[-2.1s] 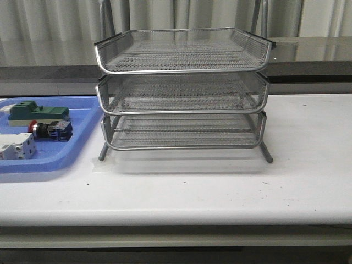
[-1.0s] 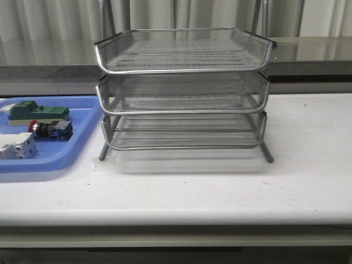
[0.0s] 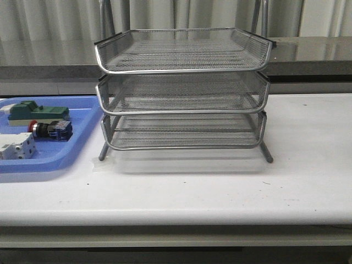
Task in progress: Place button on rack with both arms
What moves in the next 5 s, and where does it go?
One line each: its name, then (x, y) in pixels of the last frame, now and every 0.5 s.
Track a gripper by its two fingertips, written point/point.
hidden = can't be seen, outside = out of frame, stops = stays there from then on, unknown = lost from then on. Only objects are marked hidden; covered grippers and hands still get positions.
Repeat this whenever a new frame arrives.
silver wire mesh tray: (183, 94) (183, 94) (183, 94) (183, 94) (182, 94) (182, 99) (185, 116) (185, 123) stops
robot's right gripper: outside (341, 85)/outside (284, 73)/(296, 88) (256, 92)/(267, 104) (254, 103)/(258, 107) (256, 117)/(260, 121) (288, 154)/(293, 159) (307, 122)/(333, 141) outside outside outside

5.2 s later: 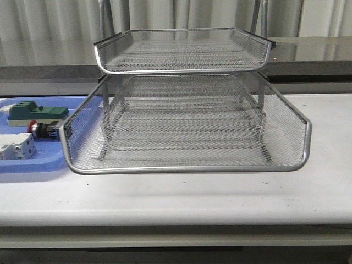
robot's left gripper: outside outside outside outside outside outside outside outside/(2, 36) (32, 71)/(45, 85) (43, 112)/(53, 127) (48, 132)/(57, 147)

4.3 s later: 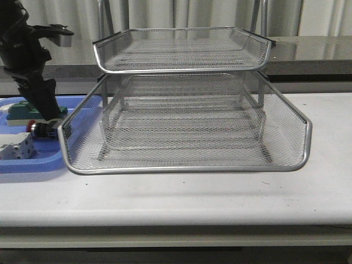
red-capped push button: (51, 130) (51, 130) (50, 131) (47, 127) (37, 80) (29, 25) (73, 24) (150, 72) (167, 112) (169, 119) (169, 119)
robot's left gripper: (40, 102)/(50, 116) (47, 124)/(56, 139) (50, 133)/(58, 146) (52, 137)/(56, 143) (44, 89)/(49, 95) (14, 19)/(22, 24) (81, 13)/(87, 17) (175, 87)/(182, 95) (176, 107)/(188, 125) (166, 80)/(183, 93) (43, 1)/(64, 8)

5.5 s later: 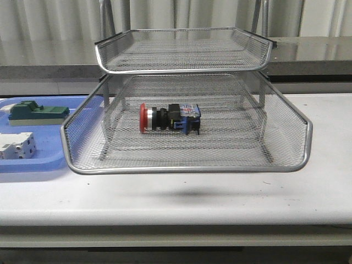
red-capped push button: (169, 119) (169, 119) (169, 119) (169, 119) (169, 119) (169, 119) (169, 119) (169, 119) (169, 114) (168, 106) (170, 99)
silver wire mesh tray: (185, 123) (185, 123) (185, 123) (185, 123) (185, 123) (185, 123) (185, 123) (185, 123) (185, 118) (183, 111) (183, 104)
robot's right gripper: outside outside outside outside outside outside outside (245, 184)/(245, 184) (206, 218)/(206, 218) (187, 194)/(187, 194) (199, 136)/(199, 136)

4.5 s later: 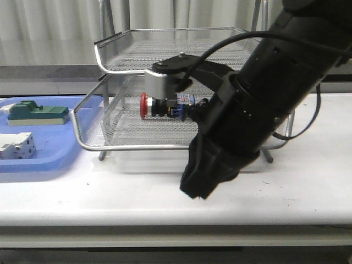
red-capped push button: (168, 106) (170, 99) (171, 91) (172, 88) stops
silver wire mesh tray: (183, 111) (183, 104) (183, 98) stops
robot's right gripper: (187, 194)/(187, 194) (199, 136)/(199, 136) (222, 101)/(222, 101) (349, 36)/(349, 36) outside outside outside outside outside stops

